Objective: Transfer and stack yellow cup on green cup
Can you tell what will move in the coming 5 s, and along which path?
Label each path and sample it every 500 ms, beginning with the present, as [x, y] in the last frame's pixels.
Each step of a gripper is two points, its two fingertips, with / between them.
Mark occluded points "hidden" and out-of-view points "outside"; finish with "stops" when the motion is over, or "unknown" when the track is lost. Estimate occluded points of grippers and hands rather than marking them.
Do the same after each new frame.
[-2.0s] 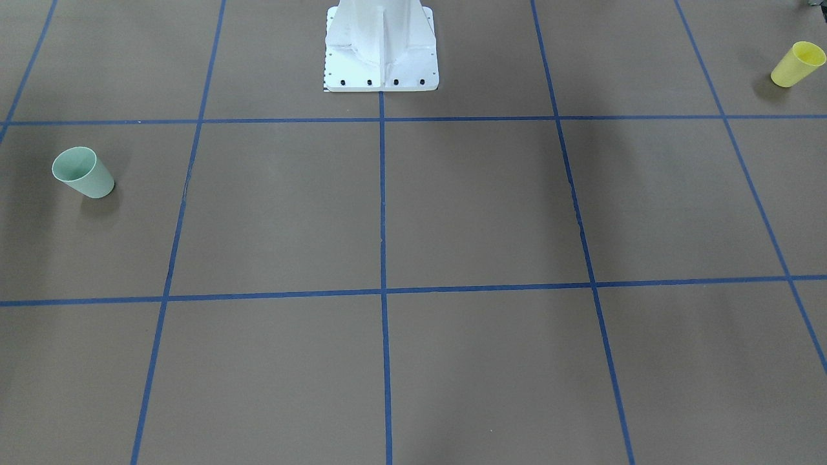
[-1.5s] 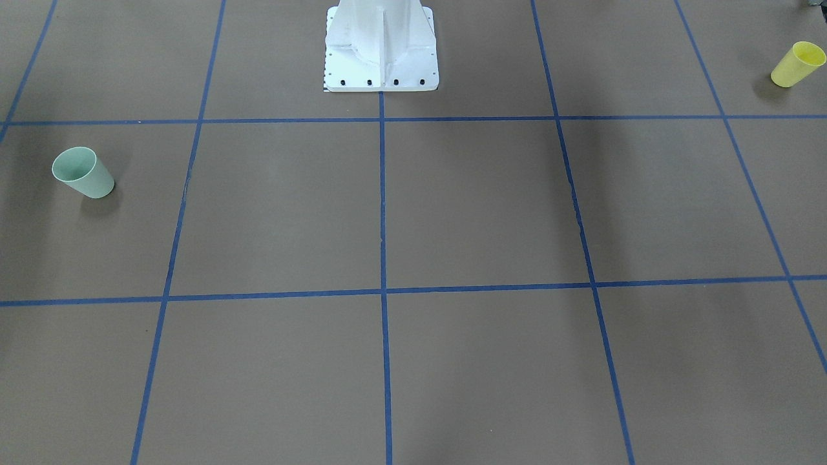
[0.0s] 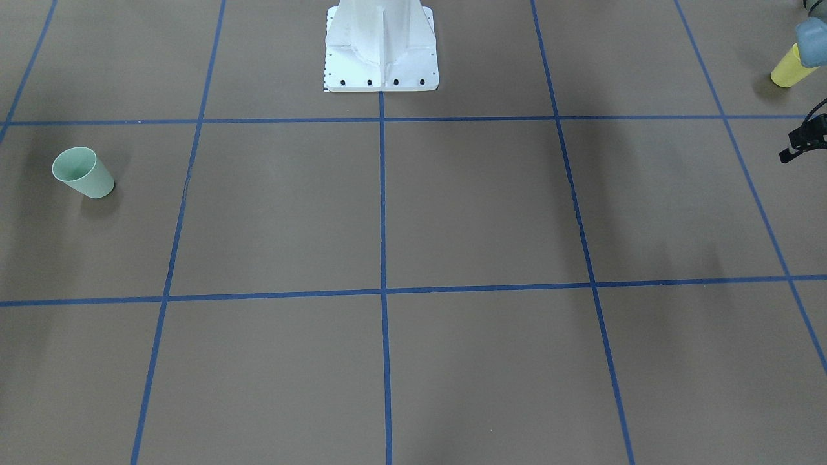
robot's left gripper: [826, 166]/[782, 159] [822, 149]/[785, 159] [812, 141]/[787, 165] [806, 132]/[798, 167] [777, 120]/[780, 157] [792, 87]/[807, 121] [784, 73]/[808, 102] [783, 66]/[810, 92] [789, 61]/[817, 87] [782, 58]/[807, 84] [783, 55]/[807, 82]
robot's right gripper: outside outside outside [5, 224]/outside [13, 224]/outside [24, 224]/outside [28, 224]/outside [32, 226]/outside stops

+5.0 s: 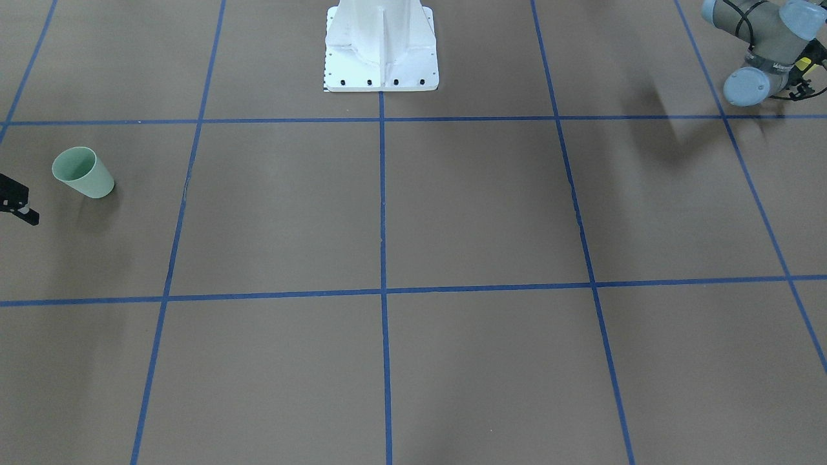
yellow cup: [797, 63] [802, 63] [806, 62] hidden hidden hidden hidden hidden [625, 316] [503, 285] [353, 248]
robot's left gripper: [782, 55]/[806, 82] [783, 55]/[804, 80] [805, 55]/[821, 75] outside outside outside outside [821, 293]/[804, 322] [628, 310]/[594, 328] [458, 268]/[421, 271] [362, 251]/[326, 243]
robot's right gripper: [37, 222]/outside [37, 222]/outside [40, 223]/outside [38, 224]/outside [33, 230]/outside [34, 234]/outside [35, 237]/outside [36, 247]/outside [43, 260]/outside [49, 266]/outside [89, 270]/[34, 278]

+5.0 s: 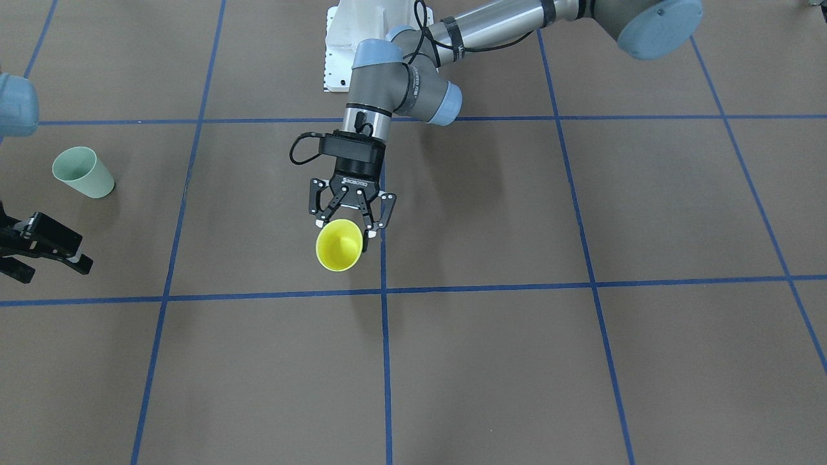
yellow cup: [340, 244] [278, 232] [257, 232] [240, 232] [237, 231] [233, 230] [232, 229] stops
robot's left gripper: [354, 250]/[318, 241] [300, 242]/[268, 225] [277, 244]/[247, 227] [266, 244]/[237, 227] [259, 243]/[231, 225] [257, 241]/[229, 224] stops
robot's right gripper: [95, 270]/[41, 278] [159, 261]/[105, 273] [208, 245]/[157, 258] [225, 231]/[178, 244] [225, 227]/[183, 238] [219, 229]/[184, 238] [219, 229]/[187, 237] [217, 229]/[193, 235] [220, 228]/[196, 234] [220, 227]/[200, 232] [213, 228]/[209, 229]

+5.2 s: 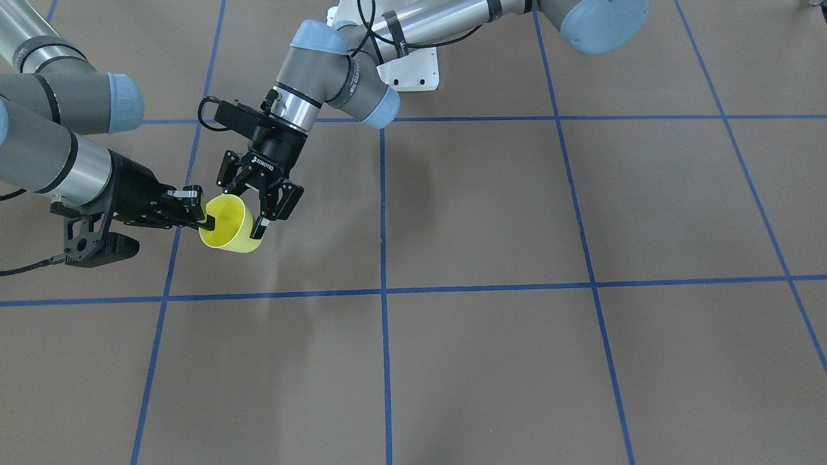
yellow cup: [230, 223] [194, 222] [158, 220] [123, 218] [97, 199] [71, 180] [67, 171] [69, 165] [68, 159] [64, 155] [60, 151]
robot's left gripper: [253, 236]/[225, 219] [247, 225]/[216, 205] [248, 222]/[211, 198] [248, 221]/[211, 197] [256, 236]/[215, 213] [310, 301]/[258, 282] [391, 352]/[337, 337] [481, 365]/[428, 354] [572, 366]/[521, 364] [640, 348]/[589, 349] [656, 344]/[604, 342]
robot's right gripper: [214, 226]/[211, 227] [208, 225]/[205, 226] [176, 226]/[174, 227] [104, 223]/[103, 223] [46, 201]/[44, 201] [43, 180]/[41, 179] [46, 168]/[44, 167] [48, 161]/[46, 161] [46, 157]/[44, 157] [36, 145]/[34, 145] [36, 147]/[34, 147]

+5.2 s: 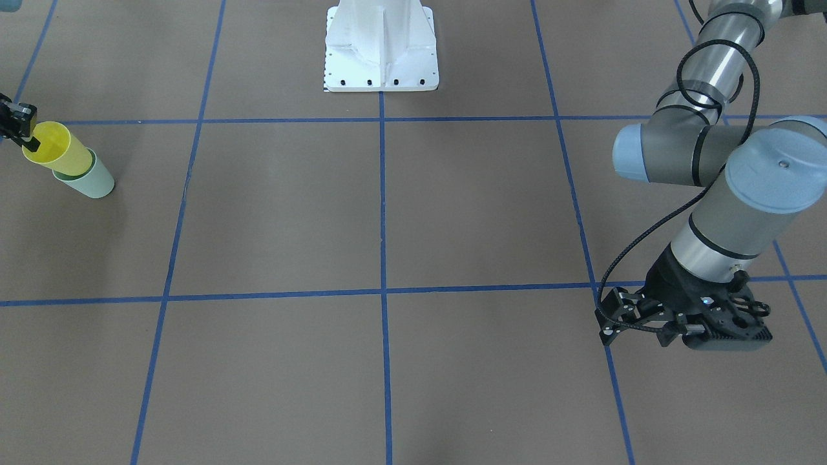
yellow cup: [58, 150] [67, 158] [75, 165] stops
robot's left gripper: [658, 341]/[605, 340] [676, 336]/[621, 335] [733, 305]/[673, 299] [789, 248]/[734, 236] outside/[820, 203] outside stops
robot's right gripper: [36, 149]/[34, 149] [49, 154]/[25, 153] [60, 165]/[11, 165] [34, 217]/outside outside outside outside stops

